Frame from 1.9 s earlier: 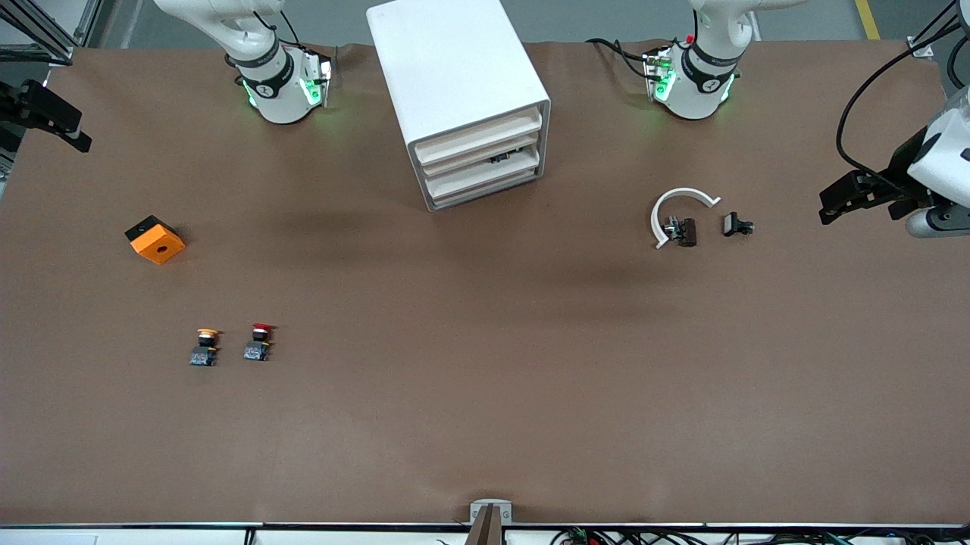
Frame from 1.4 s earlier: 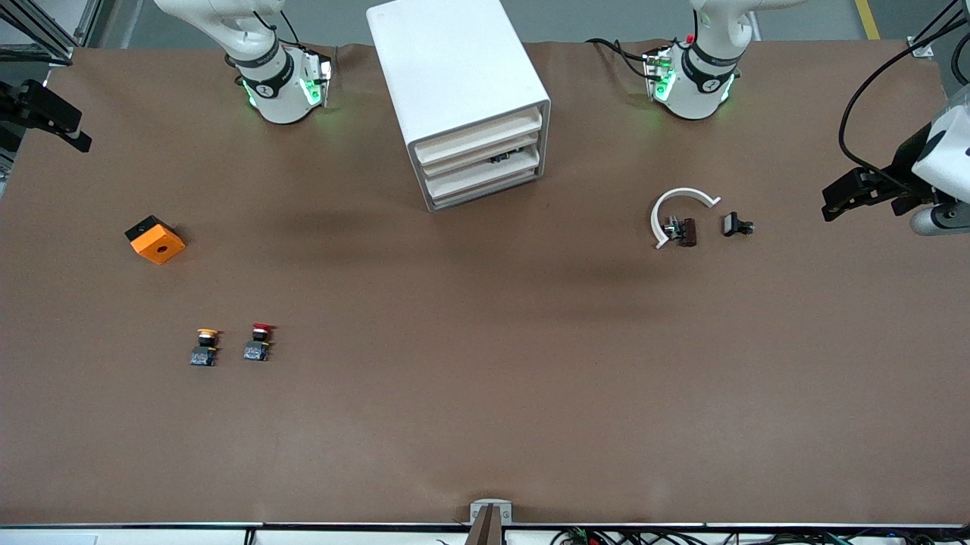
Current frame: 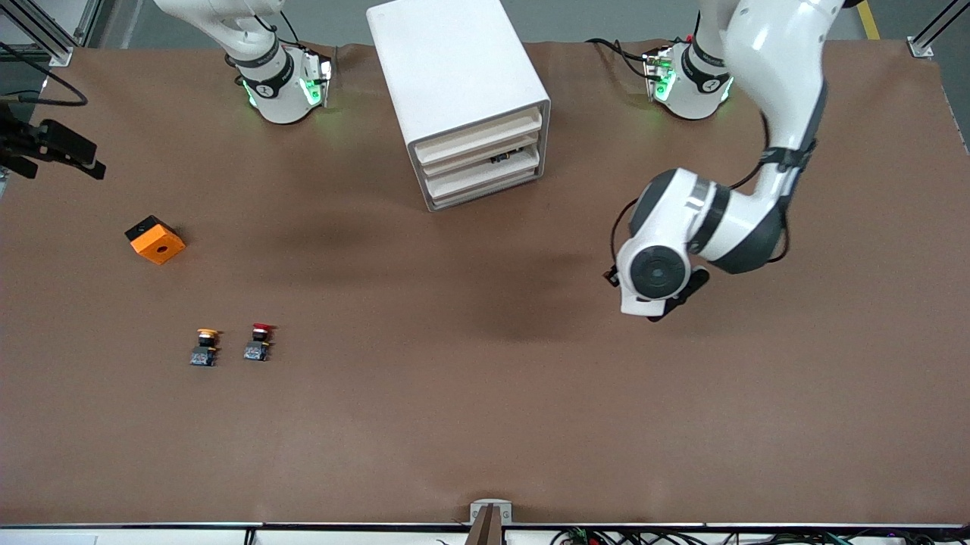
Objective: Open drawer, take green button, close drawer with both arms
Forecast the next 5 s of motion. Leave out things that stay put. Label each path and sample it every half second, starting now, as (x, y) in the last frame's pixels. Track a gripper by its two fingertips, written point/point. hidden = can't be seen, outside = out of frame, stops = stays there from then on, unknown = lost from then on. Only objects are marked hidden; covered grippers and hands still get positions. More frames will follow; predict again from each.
white drawer: (476, 139) (476, 139) (476, 139) (476, 139) (476, 139) (476, 139) (476, 139) (476, 139) (477, 143) (480, 151) (485, 167)
green push button: (506, 153) (506, 153) (506, 153) (506, 153) (506, 153) (506, 153) (506, 153) (506, 153) (508, 154) (511, 160) (518, 177)
robot's left gripper: (621, 263)/(654, 233) (573, 260)/(586, 222) (529, 239)/(540, 203) (497, 222)/(505, 186) (491, 214)/(490, 181) (483, 204)/(479, 178) (473, 190)/(470, 171) (465, 177)/(464, 172) (468, 181)/(467, 176) (470, 190)/(469, 185) (478, 208)/(476, 203)
robot's right gripper: (39, 173)/(102, 173) (65, 205)/(124, 205) (77, 220)/(134, 221) (75, 221)/(133, 222) (115, 215)/(171, 227) (144, 208)/(197, 228) (143, 207)/(196, 228) (147, 205)/(198, 229) (157, 202)/(207, 228) (172, 199)/(220, 227) (215, 200)/(260, 231)

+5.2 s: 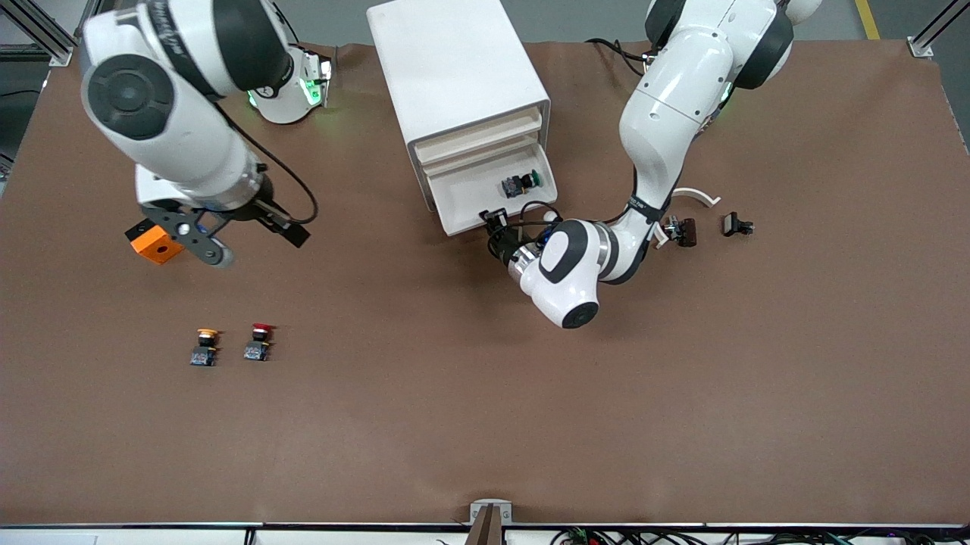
white drawer: (487, 173) (491, 186) stops
green push button: (521, 183) (525, 198) (525, 205) stops
robot's left gripper: (481, 215)/(480, 211) (485, 232)/(484, 226) (503, 287)/(502, 252) (555, 314)/(566, 268) (605, 316)/(634, 276) (647, 307)/(689, 275) (710, 295)/(761, 269) (760, 275)/(815, 254) (784, 254)/(839, 239) (783, 236)/(839, 225) (772, 236)/(828, 226)
robot's right gripper: (252, 204)/(295, 237) (304, 202)/(342, 237) (332, 200)/(367, 237) (400, 191)/(427, 230) (462, 189)/(481, 229) (489, 199)/(505, 237) (502, 188)/(518, 225) (506, 189)/(522, 225) stops

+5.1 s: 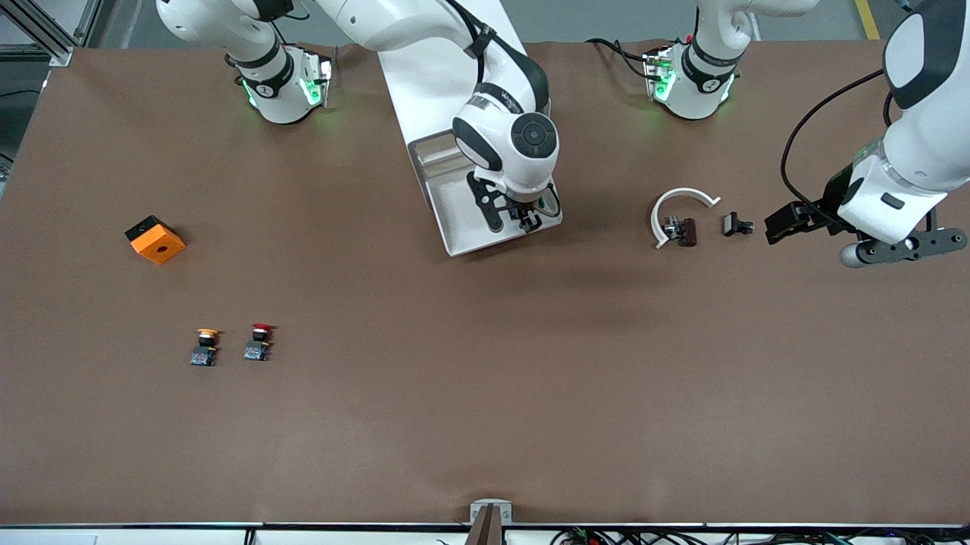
white drawer: (493, 192) (493, 192) (493, 192) (493, 192) (493, 192) (493, 192) (493, 192) (493, 192) (489, 181) (481, 156) (476, 141)
green push button: (524, 206) (524, 206) (523, 213) (483, 235) (399, 275) (329, 312) (309, 329) (303, 334) stops
robot's left gripper: (771, 237)/(826, 227) (767, 240)/(822, 230) (763, 243)/(817, 234) (749, 250)/(804, 242) (699, 273)/(751, 269) (627, 285)/(676, 283) (548, 283)/(591, 277) (512, 266)/(551, 257) (486, 239)/(524, 231) (478, 204)/(516, 196) (470, 187)/(507, 178)
robot's right gripper: (509, 198)/(522, 223) (515, 205)/(522, 220) (516, 212)/(526, 227) (478, 236)/(494, 248) (382, 289)/(402, 295) (318, 329)/(339, 329) (296, 345)/(316, 345) (296, 343)/(314, 345) (287, 344)/(304, 347) (290, 347)/(307, 350) (296, 349)/(313, 352)

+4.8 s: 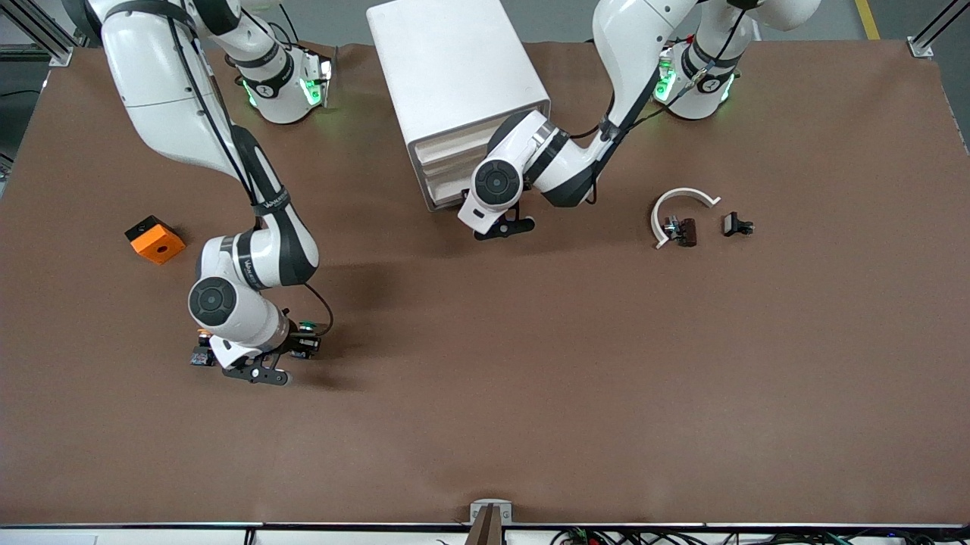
robot's left gripper: (475, 193)/(512, 185) (466, 182)/(503, 173) (476, 222)/(513, 207) (552, 291)/(592, 274) (645, 304)/(691, 288) (736, 290)/(790, 284) (809, 270)/(875, 265) (822, 237)/(889, 231) (814, 199)/(880, 193) (805, 188)/(868, 183) (801, 174)/(864, 169)
robot's right gripper: (293, 348)/(310, 351) (296, 349)/(313, 351) (293, 351)/(310, 353) (290, 351)/(311, 354) (272, 351)/(313, 356) (235, 332)/(281, 336) (179, 287)/(231, 287) (116, 246)/(173, 243) (78, 235)/(140, 233) (56, 220)/(120, 218) (36, 212)/(101, 212)

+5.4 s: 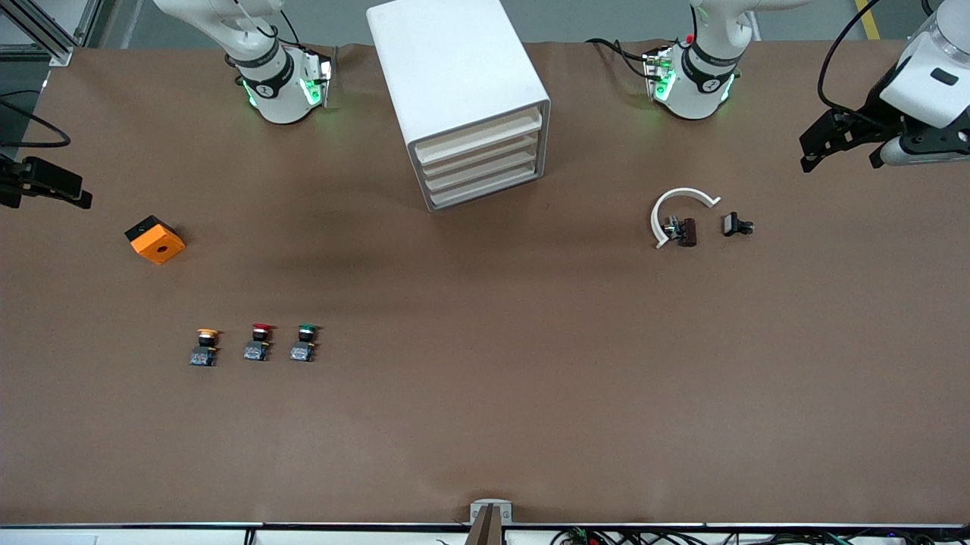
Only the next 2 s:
robot's left gripper: (805, 166)/(868, 161) (811, 174)/(875, 169) (812, 189)/(875, 183) stops
robot's right gripper: (23, 202)/(89, 203) (16, 181)/(81, 182) (10, 169)/(77, 169) (15, 161)/(82, 162) (26, 157)/(92, 157)

